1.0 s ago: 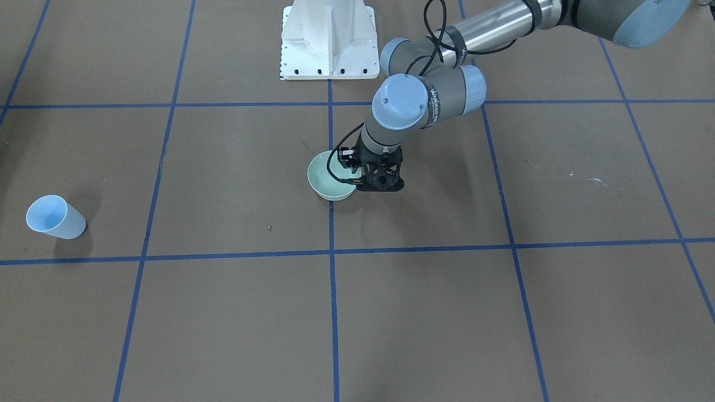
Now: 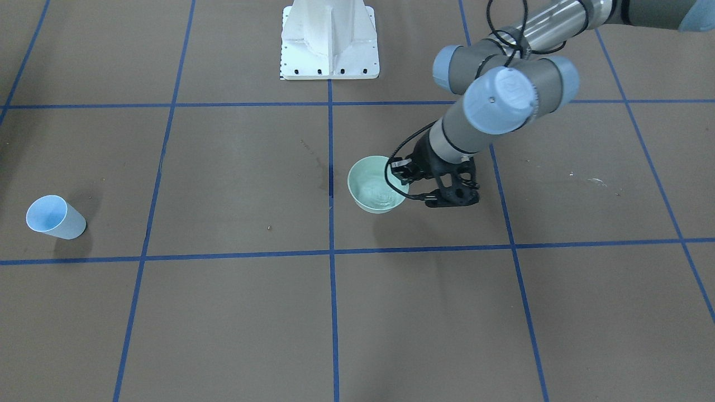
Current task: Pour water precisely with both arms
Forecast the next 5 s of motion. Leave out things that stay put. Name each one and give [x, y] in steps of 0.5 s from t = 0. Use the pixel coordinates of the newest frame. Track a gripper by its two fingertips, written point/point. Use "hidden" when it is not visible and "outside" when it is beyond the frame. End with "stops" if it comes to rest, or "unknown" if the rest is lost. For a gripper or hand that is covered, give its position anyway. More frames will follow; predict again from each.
pale green bowl: [378, 184] [476, 183] [551, 180] [580, 176] [592, 175] stops
robot's left gripper: [402, 180]/[401, 180] [521, 184]/[520, 183] [602, 179]/[602, 179] [616, 175]/[615, 175] [625, 175]/[610, 172] [681, 180]/[642, 172] outside outside outside outside outside

